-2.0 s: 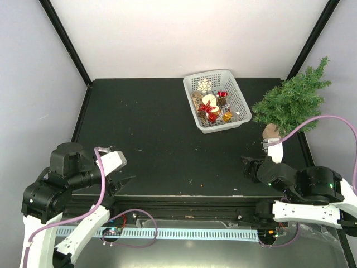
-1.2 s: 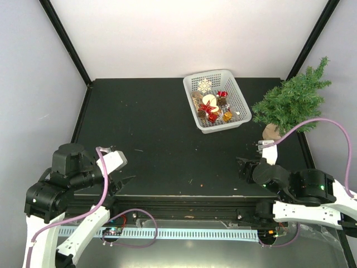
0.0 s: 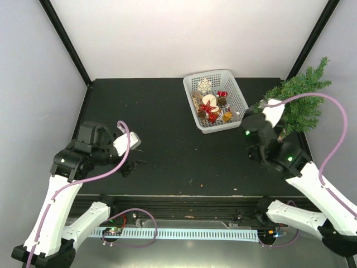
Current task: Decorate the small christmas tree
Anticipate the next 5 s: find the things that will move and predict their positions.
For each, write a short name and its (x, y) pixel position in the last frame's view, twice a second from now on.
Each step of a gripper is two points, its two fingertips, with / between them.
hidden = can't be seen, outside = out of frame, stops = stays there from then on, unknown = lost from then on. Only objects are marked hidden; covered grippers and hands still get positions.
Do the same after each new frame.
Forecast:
small green christmas tree: (290, 104) (290, 104) (290, 104) (290, 104) (290, 104) (290, 104) (290, 104) (290, 99) (246, 96) (204, 102) (191, 105)
robot's left gripper: (134, 143)/(146, 163) (139, 139)/(151, 156) (142, 140)/(153, 157) (145, 142)/(156, 160) (146, 142)/(156, 160) (146, 142)/(156, 160) (146, 142)/(156, 160) (146, 142)/(156, 160) (133, 128)/(147, 143) (98, 122)/(114, 122) (99, 126)/(113, 126)
robot's right gripper: (250, 108)/(272, 114) (293, 57)/(320, 66) (300, 61)/(327, 70) (315, 59)/(338, 72) (312, 54)/(332, 65) (321, 58)/(325, 61) (324, 59)/(324, 59) (315, 41)/(315, 41) (277, 24)/(277, 24) (225, 42)/(225, 42) (197, 48)/(197, 48)

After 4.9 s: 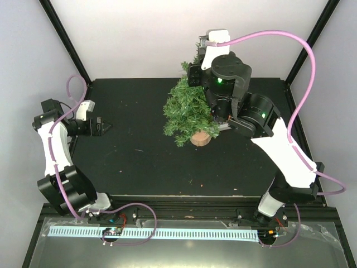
small green christmas tree: (192, 105) (182, 103) (168, 110) (168, 117) (163, 121) (165, 124) (172, 122) stops
grey plastic basket of ornaments: (217, 101) (217, 101) (217, 101) (217, 101) (217, 101) (217, 101) (217, 101) (217, 101) (217, 101) (217, 101) (220, 108)
red star ornament: hidden hidden hidden hidden hidden hidden hidden (208, 108) (207, 108) (206, 108) (209, 115)
robot's left gripper: (99, 126)/(113, 126) (101, 128)/(114, 128) (103, 129)/(115, 128) (105, 132)/(117, 131) (107, 135)/(118, 134) (107, 136)/(118, 135) (107, 137)/(119, 136) (107, 138)/(119, 138) (106, 137)/(119, 139) (107, 140)/(120, 141) (108, 141)/(121, 142)
robot's right gripper: (199, 48)/(199, 48) (182, 49)/(182, 49) (173, 54)/(173, 54) (163, 70)/(163, 70) (162, 70)/(162, 70) (166, 78)/(166, 78) (160, 76)/(176, 72) (199, 63)/(217, 64) (221, 107)/(235, 109) (213, 114)/(224, 117) (217, 116)/(226, 120)

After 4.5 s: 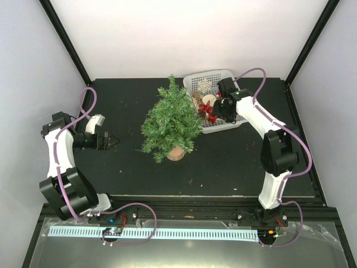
grey plastic basket of ornaments: (217, 101) (220, 108) (224, 115) (229, 125) (233, 144) (234, 157) stops
red star ornament: (206, 108) (209, 115) (213, 121) (216, 130) (221, 148) hidden hidden (223, 161) stops
robot's left gripper: (107, 140)/(120, 141) (108, 141)/(121, 142) (109, 141)/(122, 143) (109, 141)/(122, 142) (110, 141)/(123, 142) (108, 138)/(122, 140) (101, 132)/(118, 139) (109, 138)/(124, 147) (118, 138)/(133, 147) (128, 123)/(142, 131) (132, 120)/(145, 127)
robot's right gripper: (213, 114)/(224, 117) (217, 116)/(226, 120) (221, 125)/(230, 130) (230, 141)/(239, 145) (217, 165)/(227, 167) (214, 181)/(225, 183) (212, 166)/(224, 167) (209, 158)/(221, 159) (219, 160)/(231, 161) (223, 149)/(233, 153) (221, 153)/(230, 156)

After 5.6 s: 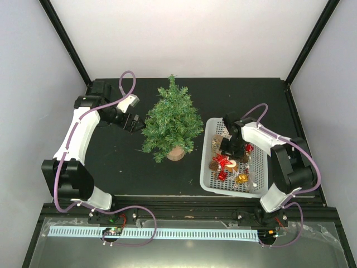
small green christmas tree: (172, 122) (172, 122) (172, 122) (172, 122) (172, 122) (172, 122) (172, 122) (172, 122) (172, 122) (174, 124) (179, 126)
string of white ball lights: (245, 176) (245, 173) (245, 168) (245, 168) (244, 170) (244, 171) (244, 168) (244, 164) (244, 153) (249, 132) (251, 117)
red star ornament: (223, 160) (223, 157) (227, 151) (229, 154) (230, 161) (231, 164) stops
robot's left gripper: (133, 120)/(146, 127) (133, 120)/(147, 126) (134, 111)/(147, 119) (139, 111)/(150, 122) (139, 113)/(151, 124) (139, 114)/(151, 124) (140, 114)/(151, 124) (140, 113)/(151, 124) (140, 101)/(151, 116) (154, 94)/(162, 116) (192, 114)/(191, 140)
robot's right gripper: (223, 157)/(228, 159) (226, 158)/(227, 158) (230, 140)/(230, 140) (231, 152)/(232, 152) (228, 156)/(232, 157) (230, 156)/(243, 159) (229, 153)/(239, 156) (228, 151)/(228, 151) (244, 115)/(244, 115) (262, 85)/(262, 85) (258, 64)/(258, 64)

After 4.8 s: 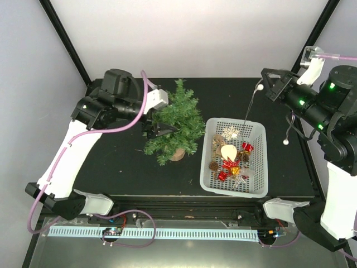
small green christmas tree: (176, 126) (182, 127) (179, 130) (178, 132) (177, 135) stops
string of white ball lights: (253, 119) (247, 114) (252, 113) (251, 115) (252, 117) (255, 114) (258, 111) (257, 108) (242, 106) (227, 104) (207, 92)
robot's left gripper: (175, 105)/(177, 130) (199, 114)/(199, 139) (185, 106)/(189, 133) (184, 120)/(180, 151) (199, 123)/(197, 155) (218, 119)/(226, 147) (227, 125)/(236, 151) (241, 142)/(242, 150) (220, 141)/(220, 141) (180, 144)/(180, 144) (162, 128)/(162, 128)
robot's right gripper: (262, 71)/(262, 71) (260, 59)/(260, 59) (261, 62)/(261, 62) (260, 66)/(260, 66) (260, 68)/(260, 68) (268, 61)/(268, 61) (285, 42)/(285, 42) (286, 43)/(286, 43) (283, 60)/(283, 60) (262, 55)/(262, 55) (228, 31)/(228, 31)

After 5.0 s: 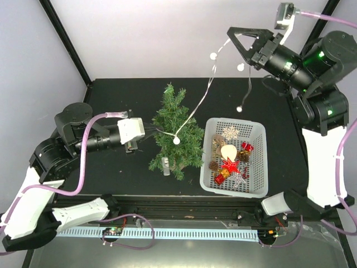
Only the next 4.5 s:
string of white ball lights: (207, 92) (191, 84) (186, 71) (180, 74) (181, 79) (183, 88) (182, 83) (180, 77) (182, 84) (185, 94)
robot's left gripper: (162, 128)/(162, 128) (147, 113)/(147, 113) (142, 102)/(142, 102) (141, 98)/(141, 98) (143, 104)/(143, 104) (147, 108)/(147, 108) (147, 104)/(147, 104) (146, 100)/(146, 100) (147, 106)/(147, 106) (151, 113)/(151, 113)
robot's right gripper: (228, 31)/(228, 31) (213, 22)/(213, 22) (211, 9)/(211, 9) (199, 15)/(199, 15) (200, 31)/(200, 31) (204, 48)/(204, 48) (204, 40)/(204, 40) (203, 35)/(203, 35) (203, 46)/(203, 46) (212, 63)/(212, 63)

